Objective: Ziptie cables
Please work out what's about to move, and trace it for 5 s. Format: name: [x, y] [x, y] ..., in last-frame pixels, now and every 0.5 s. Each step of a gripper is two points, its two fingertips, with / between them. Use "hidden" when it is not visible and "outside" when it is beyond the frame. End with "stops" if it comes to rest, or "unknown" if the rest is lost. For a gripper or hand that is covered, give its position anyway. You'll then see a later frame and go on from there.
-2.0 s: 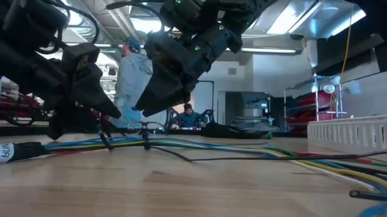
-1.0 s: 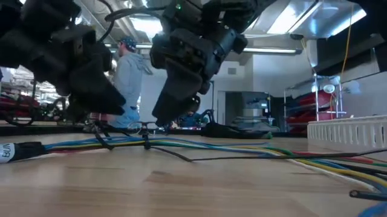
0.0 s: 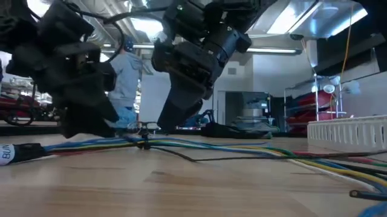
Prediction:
multicolored cable bundle: [215, 147] [215, 147] [210, 143] [205, 138] [200, 134] [199, 134] [199, 134] [200, 134] [198, 137] [197, 139] [197, 140]
black zip tie: [131, 137] [131, 137] [130, 122] [130, 106] [130, 90] [133, 81] [133, 81] [130, 87] [131, 93] [132, 99] [130, 106]
black zip tie with bent tail: [236, 159] [236, 159] [186, 156] [137, 153] [88, 150] [86, 151] [87, 150] [90, 148] [95, 156] [104, 163] [124, 166]
left gripper: [118, 119]/[114, 135] [125, 118]/[117, 135] [133, 106]/[126, 119] [140, 94]/[135, 102] [148, 82]/[144, 86] [145, 80]/[141, 85] [144, 79]/[141, 84] [146, 78]/[143, 83] [147, 81]/[144, 86] [145, 83]/[141, 88] [128, 83]/[124, 88]
right gripper: [158, 124]/[166, 132] [159, 131]/[164, 137] [157, 111]/[162, 119] [156, 91]/[160, 101] [154, 71]/[158, 83] [169, 40]/[173, 53] [158, 53]/[161, 64] [128, 96]/[131, 101] [128, 103]/[131, 108] [127, 108]/[131, 113] [127, 111]/[130, 116]

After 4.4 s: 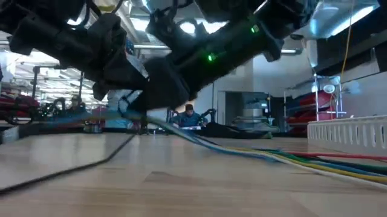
multicolored cable bundle: [197, 139] [197, 140] [197, 141] [197, 142] [191, 135] [187, 135] [190, 141] [198, 148] stops
black zip tie: [132, 98] [131, 105] [129, 112] [128, 119] [117, 92] [114, 87] [120, 101] [134, 124] [137, 130] [138, 130] [140, 129]
black zip tie with bent tail: [100, 162] [120, 165] [140, 168] [161, 171] [141, 167] [126, 165] [126, 151] [142, 113] [155, 120] [159, 114] [162, 101]
left gripper: [148, 83]/[145, 88] [131, 83]/[127, 88] [114, 84]/[110, 88] [97, 84]/[93, 89] [112, 92]/[109, 98] [116, 92]/[114, 98] [122, 96]/[119, 102] [126, 98]/[123, 103] [134, 105]/[131, 109] [141, 116]/[138, 122] [149, 128]/[144, 135]
right gripper: [128, 108]/[131, 113] [127, 111]/[130, 116] [126, 114]/[130, 118] [126, 116]/[129, 121] [113, 95]/[116, 101] [111, 90]/[114, 97] [115, 87]/[119, 93] [121, 72]/[125, 78] [148, 66]/[153, 72] [171, 78]/[177, 86] [193, 93]/[198, 105]

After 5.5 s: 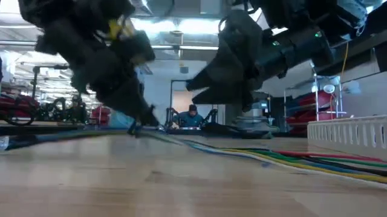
multicolored cable bundle: [203, 146] [200, 142] [200, 140] [201, 131] [199, 128] [190, 139] [184, 146] [185, 144] [186, 143] [185, 149] [184, 151]
black zip tie: [146, 114] [143, 102] [144, 94] [153, 82] [157, 83] [143, 87] [126, 75] [128, 74] [131, 74] [122, 101] [119, 113]
black zip tie with bent tail: [148, 151] [151, 164] [158, 168] [161, 114] [158, 75] [164, 111] [184, 178] [187, 176] [190, 175] [198, 181] [212, 180]
left gripper: [158, 122]/[154, 126] [158, 110]/[154, 114] [157, 107]/[152, 112] [151, 102]/[145, 108] [143, 101]/[137, 107] [136, 108]/[131, 114] [135, 113]/[130, 118] [139, 111]/[135, 116] [144, 110]/[139, 116] [130, 126]/[125, 130] [130, 130]/[124, 135]
right gripper: [186, 85]/[192, 101] [156, 75]/[161, 95] [139, 69]/[143, 81] [153, 64]/[156, 72] [172, 70]/[174, 75] [195, 76]/[197, 81] [192, 68]/[195, 76] [152, 67]/[156, 82] [131, 63]/[133, 73] [151, 65]/[153, 70] [187, 82]/[189, 87]

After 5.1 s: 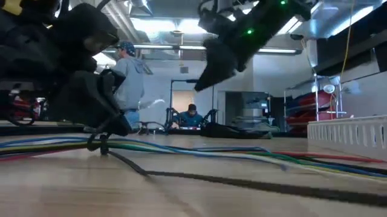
multicolored cable bundle: [184, 151] [184, 150] [186, 151] [187, 151] [187, 151] [187, 151] [187, 151] [188, 150] [200, 148] [203, 148] [204, 149]
black zip tie: [119, 114] [125, 108] [129, 105] [131, 100] [130, 95] [129, 93] [129, 93] [130, 92] [144, 85] stops
black zip tie with bent tail: [215, 180] [215, 184] [221, 177] [227, 171] [215, 167] [219, 167] [229, 167] [230, 169] [191, 171] [171, 173] [157, 174]
left gripper: [131, 130]/[125, 136] [140, 119]/[134, 126] [140, 120]/[134, 126] [140, 120]/[134, 126] [133, 117]/[126, 123] [134, 87]/[129, 93] [151, 68]/[145, 75] [156, 66]/[151, 72] [162, 57]/[158, 62] [164, 52]/[160, 57] [164, 49]/[161, 54]
right gripper: [195, 87]/[197, 91] [149, 89]/[155, 106] [136, 81]/[141, 98] [130, 82]/[133, 94] [128, 84]/[130, 92] [128, 84]/[130, 92] [128, 84]/[130, 92] [129, 86]/[130, 94] [156, 79]/[158, 91] [154, 90]/[156, 100] [142, 106]/[145, 113]

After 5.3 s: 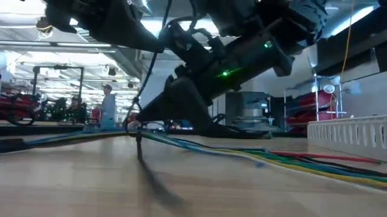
black zip tie: [145, 83] [130, 86] [111, 84] [97, 87] [86, 92] stops
black zip tie with bent tail: [149, 175] [131, 152] [63, 147] [62, 148] [61, 151] stops
left gripper: [164, 48]/[161, 52] [145, 44]/[141, 50] [129, 45]/[125, 50] [131, 43]/[127, 48] [131, 46]/[126, 51] [130, 44]/[126, 49] [130, 44]/[125, 49] [133, 47]/[128, 52] [135, 46]/[131, 51] [132, 44]/[127, 49] [126, 38]/[121, 42]
right gripper: [135, 116]/[138, 121] [124, 129]/[127, 134] [124, 131]/[127, 136] [124, 118]/[127, 123] [118, 76]/[125, 84] [116, 50]/[123, 61] [116, 40]/[119, 53] [117, 40]/[121, 61] [117, 58]/[128, 74] [96, 59]/[109, 73] [99, 60]/[107, 70]

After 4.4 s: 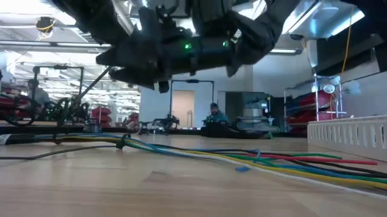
black zip tie: [85, 92] [85, 91] [85, 91] [85, 91] [85, 91] [95, 88] [96, 89] [97, 90] [95, 89] [96, 90] [87, 89]
black zip tie with bent tail: [60, 152] [60, 152] [60, 152] [60, 152] [60, 152] [63, 151] [67, 150] [68, 150] [69, 151] [91, 143] [92, 144]
left gripper: [133, 45]/[128, 50] [127, 39]/[122, 44] [121, 34]/[117, 37] [106, 60]/[102, 63] [86, 107]/[81, 110] [100, 101]/[96, 105] [107, 93]/[104, 97] [109, 89]/[105, 93] [116, 72]/[112, 77] [116, 47]/[113, 52] [100, 37]/[98, 47]
right gripper: [96, 59]/[109, 74] [99, 60]/[108, 71] [102, 61]/[106, 67] [103, 61]/[106, 65] [103, 60]/[106, 65] [109, 61]/[112, 67] [129, 89]/[131, 94] [95, 105]/[98, 112] [81, 110]/[84, 117] [78, 132]/[81, 139] [69, 122]/[72, 129]

